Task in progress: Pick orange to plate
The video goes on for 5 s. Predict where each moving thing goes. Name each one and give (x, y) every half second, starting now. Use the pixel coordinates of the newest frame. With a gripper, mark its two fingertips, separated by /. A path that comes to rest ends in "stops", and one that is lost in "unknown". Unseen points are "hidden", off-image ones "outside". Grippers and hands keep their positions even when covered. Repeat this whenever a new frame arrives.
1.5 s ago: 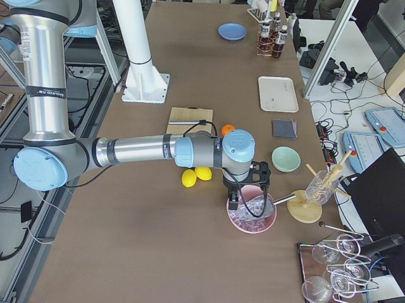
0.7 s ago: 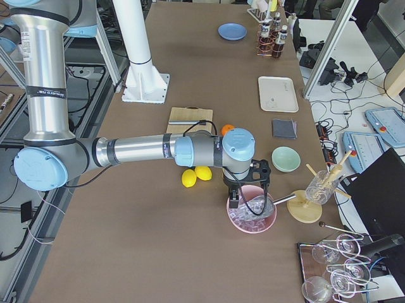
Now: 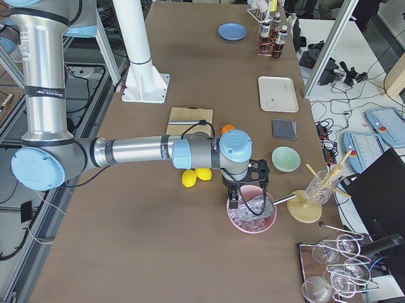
robot's left gripper: outside outside outside outside outside outside outside (234, 3)/(231, 7) (235, 12)/(233, 16) (237, 21)/(234, 26) (236, 22)/(233, 27)
robot's right gripper: (232, 181)/(233, 203) (232, 181)/(232, 203) (231, 181)/(231, 203) (231, 181)/(231, 204) (231, 181)/(231, 204) (231, 179)/(232, 202) (234, 169)/(235, 191) (238, 149)/(239, 169) (241, 140)/(242, 160) (243, 138)/(244, 157) (244, 137)/(245, 156)

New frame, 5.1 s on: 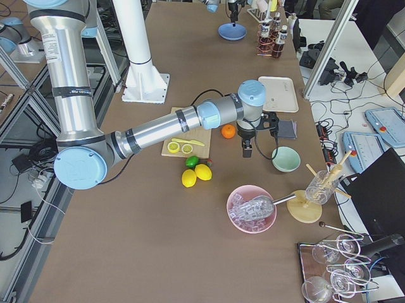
blue plate: (232, 32) (230, 32) (228, 33) (228, 33) (229, 34) (229, 37) (224, 53) (219, 70) (215, 87) stops
robot's left gripper: (236, 22)/(233, 27) (233, 23)/(231, 28) (231, 27)/(230, 29) (230, 28)/(230, 28) (232, 26)/(232, 26) (229, 30)/(230, 30) (227, 49)/(228, 49) (220, 70)/(220, 70) (212, 79)/(213, 79) (212, 78)/(212, 79) (215, 68)/(217, 70)
robot's right gripper: (244, 137)/(245, 156) (245, 138)/(247, 156) (245, 137)/(247, 156) (245, 137)/(247, 156) (245, 137)/(248, 156) (246, 133)/(248, 151) (247, 119)/(246, 134) (242, 110)/(240, 124) (241, 112)/(238, 126) (240, 115)/(237, 128) (236, 116)/(233, 129)

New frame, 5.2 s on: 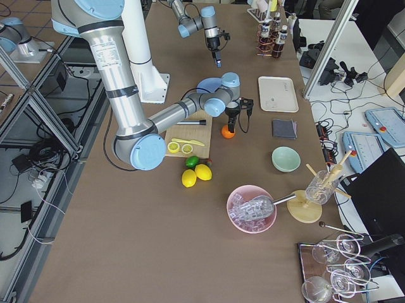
orange: (228, 131) (228, 131) (228, 131) (228, 130) (232, 120) (226, 105) (219, 89) (216, 89) stops
robot's left gripper: (216, 66)/(219, 68) (217, 65)/(219, 68) (219, 64)/(221, 66) (220, 64)/(222, 66) (222, 62)/(224, 64) (238, 45)/(236, 49) (247, 34)/(246, 38) (245, 28)/(244, 33) (245, 24)/(243, 29) (245, 24)/(243, 29) (243, 18)/(241, 24)
robot's right gripper: (234, 119)/(232, 132) (234, 126)/(232, 139) (233, 125)/(231, 137) (231, 125)/(229, 136) (234, 118)/(233, 128) (232, 94)/(231, 103) (221, 85)/(220, 94) (214, 85)/(214, 93) (214, 87)/(215, 95) (215, 82)/(215, 92) (218, 77)/(216, 87)

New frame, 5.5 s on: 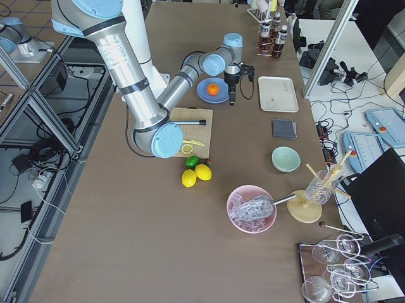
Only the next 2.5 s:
robot's left gripper: (240, 1)/(236, 8) outside outside/(231, 1) outside/(230, 1) outside outside
robot's right gripper: (231, 94)/(232, 105) (244, 130)/(248, 145) (245, 167)/(249, 188) (232, 184)/(233, 207) (227, 190)/(227, 213) (226, 192)/(226, 215)

